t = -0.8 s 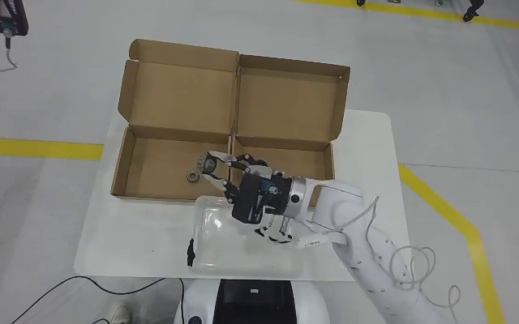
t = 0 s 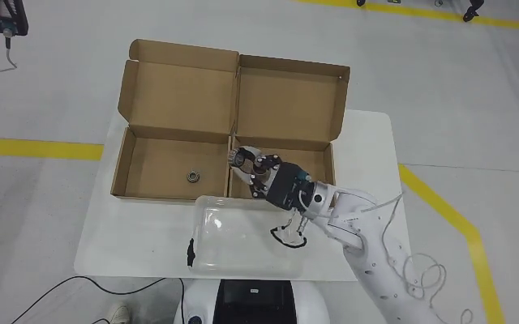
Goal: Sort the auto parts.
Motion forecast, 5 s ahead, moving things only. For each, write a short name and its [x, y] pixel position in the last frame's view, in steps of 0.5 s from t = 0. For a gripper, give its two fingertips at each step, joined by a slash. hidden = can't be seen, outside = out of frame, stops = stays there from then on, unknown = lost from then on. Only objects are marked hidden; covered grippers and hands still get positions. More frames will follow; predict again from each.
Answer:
metal roller bearing: [236, 158] [205, 159] hidden hidden [206, 176] stops
robot's right gripper: [232, 166]/[234, 161] [202, 165]/[204, 161] [194, 169]/[196, 165] [200, 170]/[201, 167] [197, 178]/[207, 160] [176, 175]/[189, 144] [193, 185]/[211, 133] [219, 182]/[245, 131] [259, 177]/[297, 134] [299, 186]/[347, 154] [330, 196]/[388, 177]

